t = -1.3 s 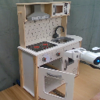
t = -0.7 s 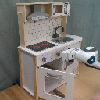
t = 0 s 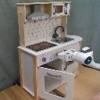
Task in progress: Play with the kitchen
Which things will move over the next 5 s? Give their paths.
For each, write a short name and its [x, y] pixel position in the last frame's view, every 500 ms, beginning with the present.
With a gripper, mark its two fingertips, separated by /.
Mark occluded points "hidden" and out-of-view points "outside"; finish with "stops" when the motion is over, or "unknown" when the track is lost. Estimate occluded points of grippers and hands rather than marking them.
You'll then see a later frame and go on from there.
gripper: [58, 53]/[64, 51] [57, 55]/[62, 52] [55, 55]/[60, 53] [57, 54]/[57, 54] stops

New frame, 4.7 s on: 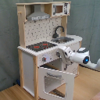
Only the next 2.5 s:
gripper: [58, 54]/[58, 54] [58, 54]/[58, 54] [58, 54]/[58, 54] [57, 52]/[58, 59] [57, 54]/[59, 61] [58, 55]/[60, 62]

